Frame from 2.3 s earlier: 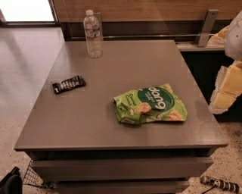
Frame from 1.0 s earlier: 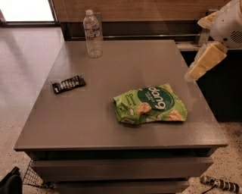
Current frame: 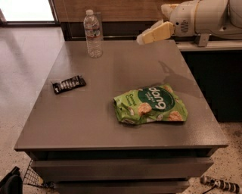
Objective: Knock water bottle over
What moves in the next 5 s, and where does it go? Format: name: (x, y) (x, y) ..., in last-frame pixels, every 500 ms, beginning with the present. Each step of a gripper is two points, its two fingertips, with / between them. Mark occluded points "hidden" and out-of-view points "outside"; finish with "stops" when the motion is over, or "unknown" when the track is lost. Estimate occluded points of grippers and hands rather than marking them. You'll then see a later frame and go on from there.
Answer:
robot gripper with yellow fingers: (138, 41)/(163, 8) (131, 35)/(157, 9) (128, 33)/(154, 9) (119, 38)/(148, 17) (110, 41)/(138, 22) (103, 41)/(129, 24) (97, 41)/(121, 26) (90, 40)/(115, 26) (83, 39)/(110, 26) (83, 38)/(103, 28) (84, 37)/(96, 30)

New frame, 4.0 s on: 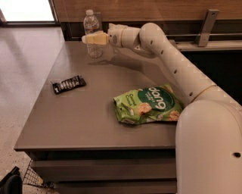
clear plastic water bottle: (93, 35) (92, 35) (91, 36) (91, 36) (94, 34) (97, 33) (98, 34) (99, 36) (103, 38) (106, 41) (105, 48)
robot gripper with yellow fingers: (83, 39)/(110, 26) (83, 38)/(103, 28) (84, 37)/(96, 30) (84, 36)/(92, 31) (87, 34)/(94, 29) (90, 34)/(97, 29) (91, 36)/(98, 31) (91, 39)/(98, 32) (95, 41)/(101, 34) (98, 45)/(104, 37) (96, 52)/(102, 44)

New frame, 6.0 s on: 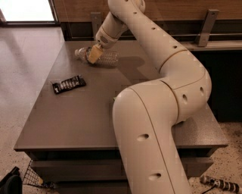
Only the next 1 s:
robot gripper with yellow fingers: (90, 63)/(94, 53) (88, 65)/(94, 51) (85, 67)/(95, 48)

